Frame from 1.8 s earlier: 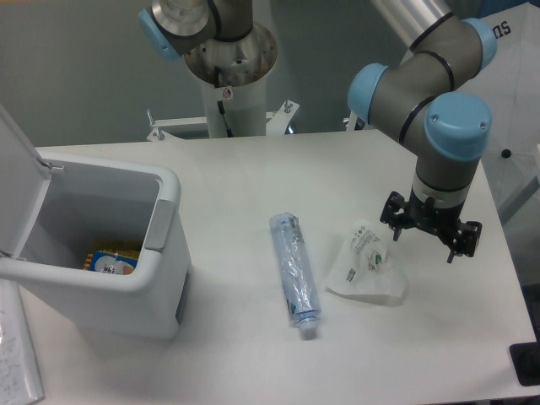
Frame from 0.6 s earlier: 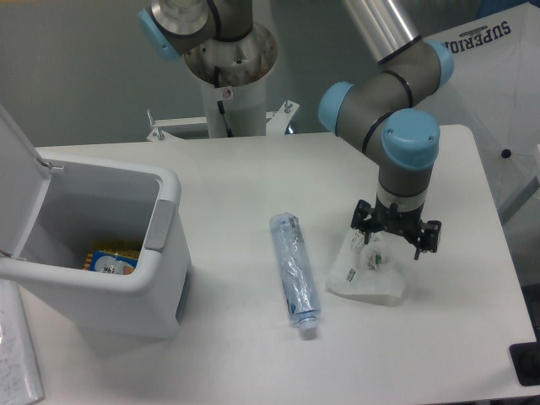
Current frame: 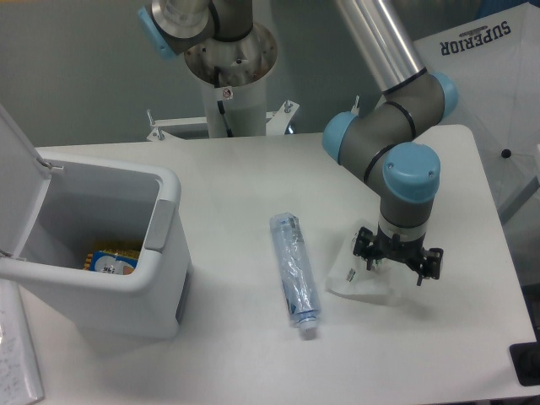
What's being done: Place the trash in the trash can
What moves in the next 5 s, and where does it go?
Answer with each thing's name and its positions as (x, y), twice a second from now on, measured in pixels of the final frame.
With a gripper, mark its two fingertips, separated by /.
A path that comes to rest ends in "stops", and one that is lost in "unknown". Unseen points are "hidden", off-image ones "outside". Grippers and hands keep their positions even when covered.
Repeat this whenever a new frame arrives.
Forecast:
white plastic bag: (366, 268) (366, 268) (360, 265) (356, 262) (354, 277) (337, 287) (272, 278) (206, 270) (168, 266) (130, 262) (110, 259)
gripper: (419, 281)/(372, 267) (419, 291)/(373, 277) (392, 289)/(354, 274) (372, 283)/(372, 283) (385, 289)/(385, 289) (375, 312)/(375, 312) (339, 316)/(339, 316) (253, 297)/(253, 297) (139, 251)/(139, 251) (122, 244)/(87, 233) (144, 245)/(76, 221)

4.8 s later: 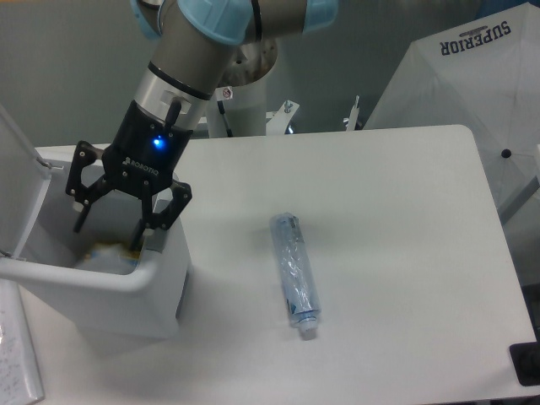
gripper: (139, 243)/(75, 221) (194, 245)/(125, 224) (273, 310)/(213, 298) (336, 331)/(282, 324) (358, 332)/(308, 330) (363, 325)/(316, 325) (360, 324)/(313, 324) (340, 326)/(294, 325) (338, 325)/(294, 324) (325, 325)/(297, 324) (312, 325)/(305, 325)

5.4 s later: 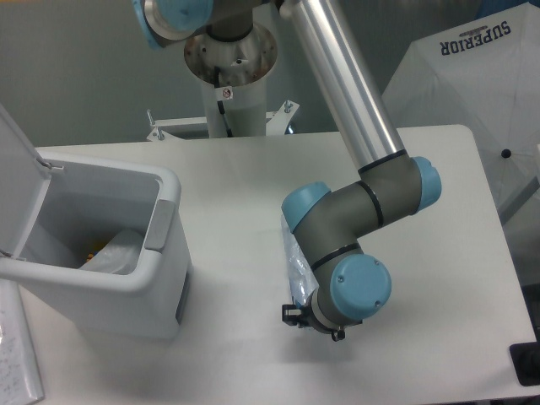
clear plastic bottle: (302, 269) (310, 267) (303, 283) (275, 281) (231, 255) (141, 202) (73, 200) (66, 196) (97, 256) stops
gripper: (314, 325)/(308, 324) (325, 325)/(320, 324) (321, 338)/(319, 338) (278, 313)/(276, 313) (242, 270)/(240, 269) (124, 197)/(122, 196) (39, 211)/(37, 209) (26, 197)/(20, 192) (59, 226)/(13, 178) (79, 225)/(24, 169) (204, 223)/(135, 176)

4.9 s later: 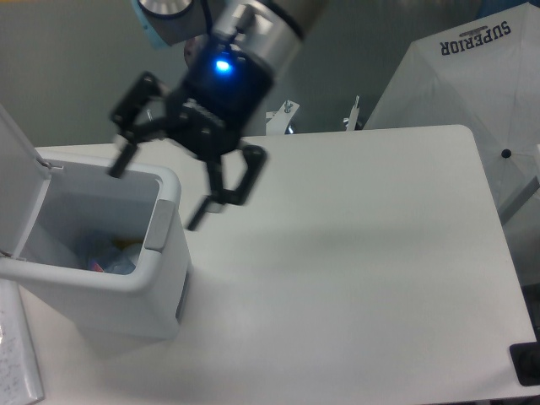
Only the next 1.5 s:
gripper: (186, 221)/(118, 172) (310, 260)/(237, 232) (371, 278)/(303, 261) (374, 267)/(317, 250)

